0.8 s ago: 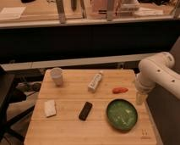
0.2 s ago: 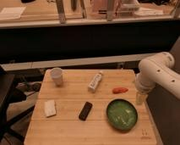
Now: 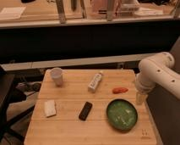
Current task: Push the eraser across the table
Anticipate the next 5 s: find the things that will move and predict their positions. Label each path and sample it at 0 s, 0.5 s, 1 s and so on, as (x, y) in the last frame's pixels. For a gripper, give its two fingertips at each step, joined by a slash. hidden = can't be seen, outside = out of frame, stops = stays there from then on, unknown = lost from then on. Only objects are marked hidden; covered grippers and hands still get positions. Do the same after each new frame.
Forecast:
robot's right gripper: (139, 104)/(134, 84) (139, 104)/(134, 84) (139, 104)/(134, 84) (136, 106)/(131, 85) (128, 110)/(122, 89) (123, 114)/(115, 94) (119, 118)/(110, 98) (117, 120)/(108, 101) (113, 115)/(109, 107) (108, 113)/(107, 112) (103, 114)/(102, 112)

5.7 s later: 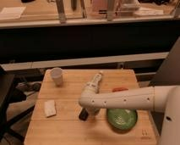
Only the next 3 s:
black rectangular eraser: (85, 111) (84, 111) (82, 110) (81, 109) stops
robot's right gripper: (95, 115)/(94, 113) (88, 114)/(87, 112) (82, 114)/(81, 112) (79, 112)/(77, 111) (77, 110)/(76, 109) (77, 109)/(76, 108) (79, 109)/(77, 108)

